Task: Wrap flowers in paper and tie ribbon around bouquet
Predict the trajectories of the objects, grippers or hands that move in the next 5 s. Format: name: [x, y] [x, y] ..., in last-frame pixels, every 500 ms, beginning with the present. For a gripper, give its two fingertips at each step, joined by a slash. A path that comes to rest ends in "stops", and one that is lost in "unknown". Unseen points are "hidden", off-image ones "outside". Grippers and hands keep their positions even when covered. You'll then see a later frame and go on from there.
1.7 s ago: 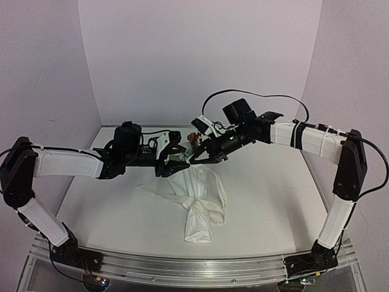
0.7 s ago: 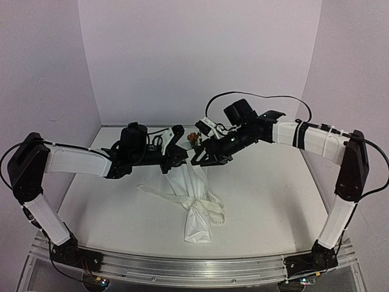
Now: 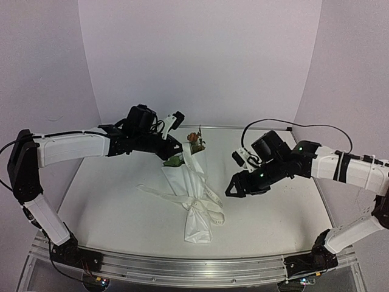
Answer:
cream printed ribbon: [197, 195] [195, 196] [193, 197] [192, 198] [193, 198] [196, 199] [198, 199] [200, 200] stops
left gripper: [183, 150]/[182, 147] [179, 156]/[179, 153] [176, 162]/[175, 159] [172, 166]/[172, 163] [168, 169]/[168, 166] [167, 191]/[169, 188] [204, 190]/[205, 187] [207, 182]/[208, 180] [200, 176]/[201, 173] [193, 169]/[194, 166] [192, 172]/[193, 170]
right gripper: [226, 194]/[238, 196] [223, 203]/[234, 206] [220, 212]/[230, 217] [220, 219]/[227, 225] [224, 211]/[229, 218] [218, 187]/[221, 191] [210, 177]/[211, 179] [207, 176]/[209, 177] [206, 176]/[207, 178] [204, 176]/[206, 178] [204, 179]/[206, 181]

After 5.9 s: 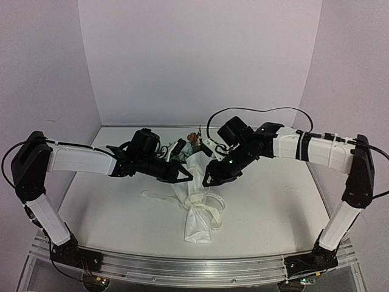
cream printed ribbon: [200, 200] [197, 200] [196, 200] [196, 200] [197, 201] [199, 203] [201, 207] [205, 209] [209, 210] [211, 212] [208, 213]
left gripper: [192, 179]/[193, 177] [189, 177]/[190, 174] [188, 176]/[188, 173] [187, 176]/[188, 173] [186, 175]/[186, 173] [185, 181]/[185, 178] [186, 196]/[187, 193] [192, 212]/[193, 209] [202, 220]/[203, 217] [209, 212]/[210, 210] [202, 203]/[204, 200]
right gripper: [202, 184]/[205, 187] [202, 197]/[205, 200] [202, 204]/[205, 207] [203, 205]/[205, 208] [209, 204]/[213, 209] [215, 203]/[221, 210] [216, 210]/[219, 214] [211, 207]/[212, 210] [207, 199]/[208, 202] [210, 195]/[211, 198] [206, 197]/[208, 200]

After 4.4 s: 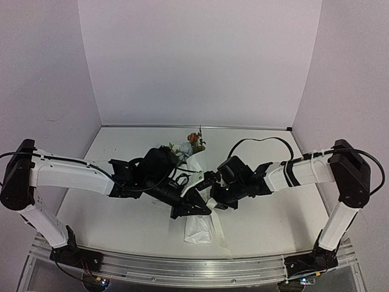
cream printed ribbon: [211, 212] [209, 213] [206, 214] [204, 215] [204, 215] [204, 215] [204, 215] [204, 215] [202, 214] stops
left gripper: [210, 214]/[211, 212] [204, 205]/[205, 202] [197, 195]/[198, 192] [192, 191]/[194, 188] [192, 200]/[193, 197] [191, 198]/[193, 195] [195, 195]/[196, 192] [197, 196]/[198, 193] [196, 192]/[198, 188] [182, 173]/[184, 170] [188, 188]/[189, 185]
right gripper: [210, 195]/[212, 198] [207, 196]/[209, 199] [204, 198]/[205, 201] [202, 200]/[203, 202] [202, 200]/[203, 202] [201, 200]/[202, 203] [202, 199]/[203, 201] [198, 186]/[200, 195] [191, 191]/[193, 194] stops

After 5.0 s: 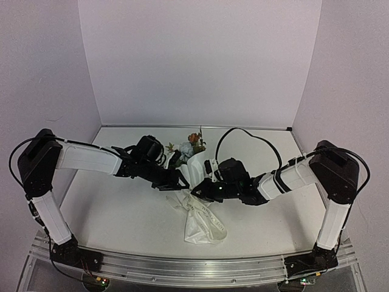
cream printed ribbon: [201, 212] [201, 212] [202, 211] [202, 209] [202, 209] [203, 207] stops
left gripper: [188, 189]/[190, 186] [190, 191]/[191, 189] [188, 190]/[189, 187] [187, 187]/[188, 184] [186, 185]/[186, 183] [183, 189]/[183, 186] [179, 194]/[180, 192] [174, 197]/[175, 194] [167, 196]/[168, 193] [161, 197]/[162, 194] [159, 195]/[159, 193]
right gripper: [191, 192]/[192, 194] [191, 192]/[192, 194] [204, 197]/[210, 201] [217, 220]/[226, 223] [222, 233]/[227, 235] [225, 218]/[228, 221] [228, 196]/[231, 200] [233, 187]/[236, 191] [242, 200]/[244, 204] [245, 201]/[247, 206] [246, 203]/[248, 208]

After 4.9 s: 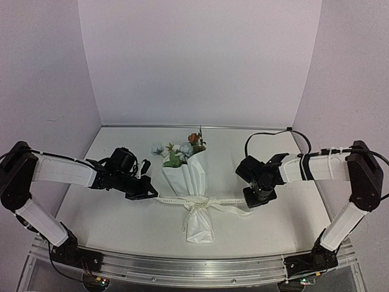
left gripper: [157, 196]/[158, 194] [167, 189]/[167, 186] [176, 184]/[177, 181] [178, 187]/[179, 184] [180, 189]/[181, 187] [182, 188]/[184, 185] [186, 176]/[187, 174] [171, 181]/[178, 176] [163, 188]/[175, 181] [171, 195]/[181, 188] [172, 195]/[178, 190]
right gripper: [246, 203]/[249, 207] [242, 205]/[245, 211] [242, 205]/[245, 211] [241, 200]/[244, 206] [241, 196]/[244, 202] [237, 189]/[241, 195] [225, 176]/[229, 182] [222, 173]/[225, 179] [221, 174]/[224, 179] [226, 183]/[230, 188] [236, 194]/[240, 200]

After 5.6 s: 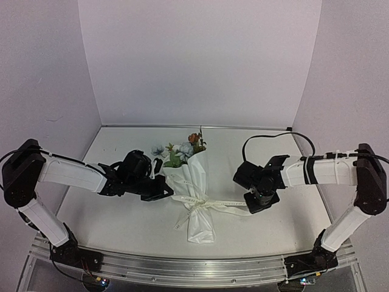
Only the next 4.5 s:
cream printed ribbon: [204, 203] [203, 205] [199, 207] [195, 209] [194, 210] [194, 210] stops
left gripper: [173, 195]/[174, 192] [162, 199]/[162, 196] [157, 198]/[158, 195] stops
right gripper: [249, 209]/[252, 214] [253, 214]/[256, 219] [250, 223]/[253, 229] [245, 237]/[248, 242] [242, 238]/[247, 244] [232, 233]/[239, 238] [222, 229]/[231, 233] [219, 220]/[230, 226] [221, 220]/[231, 225] [221, 224]/[229, 228]

